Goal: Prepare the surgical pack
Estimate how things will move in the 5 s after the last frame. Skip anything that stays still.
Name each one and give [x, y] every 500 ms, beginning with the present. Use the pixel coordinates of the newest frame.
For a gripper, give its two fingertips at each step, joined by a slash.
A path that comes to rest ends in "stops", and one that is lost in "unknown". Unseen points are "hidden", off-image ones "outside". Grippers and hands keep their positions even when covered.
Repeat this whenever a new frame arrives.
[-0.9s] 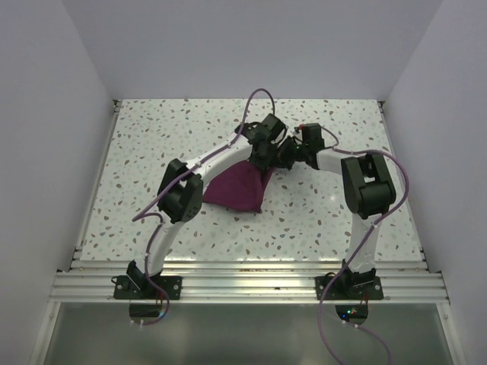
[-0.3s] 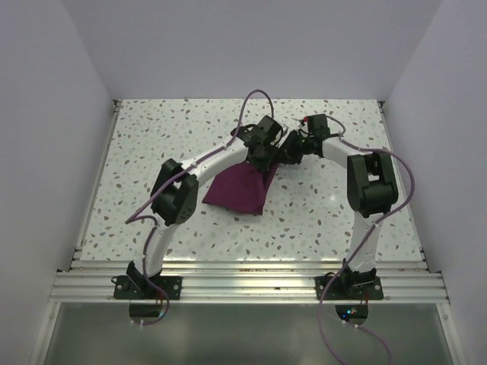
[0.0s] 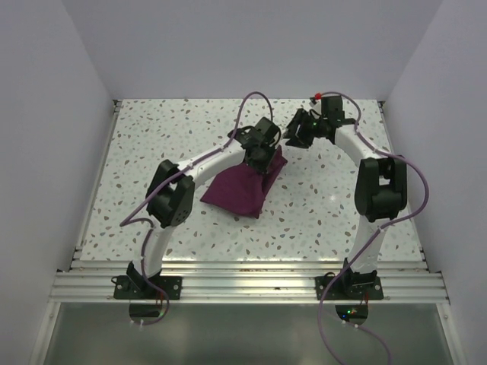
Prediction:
robot's left gripper: [264, 171]/[264, 172] [265, 175]/[265, 175] [265, 175]/[265, 175] [265, 175]/[265, 175] [266, 176]/[266, 176] [266, 177]/[266, 177] [266, 177]/[266, 177] [263, 178]/[274, 184] [269, 186]/[276, 189] [268, 194]/[274, 197] [267, 203]/[272, 206]
robot's right gripper: [278, 138]/[285, 144] [276, 143]/[284, 149] [279, 155]/[281, 157] [281, 159]/[287, 162] [288, 168]/[292, 171] [270, 177]/[270, 177] [265, 177]/[265, 177] [265, 175]/[265, 175] [289, 177]/[289, 177] [275, 159]/[275, 159] [275, 174]/[275, 174]

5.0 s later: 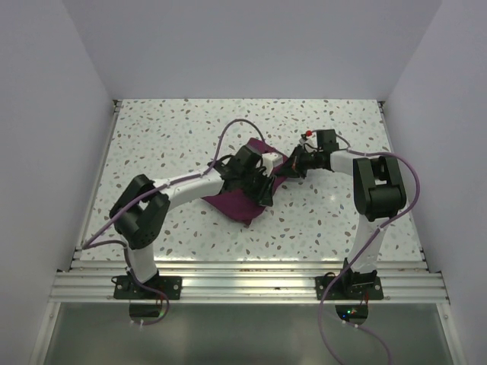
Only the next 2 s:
maroon folded cloth: [247, 182] [250, 180] [252, 175] [253, 169] [254, 165]
robot's left gripper: [267, 201]/[272, 204] [256, 218]/[260, 220] [243, 212]/[247, 213] [240, 210]/[243, 211] [236, 200]/[242, 202]

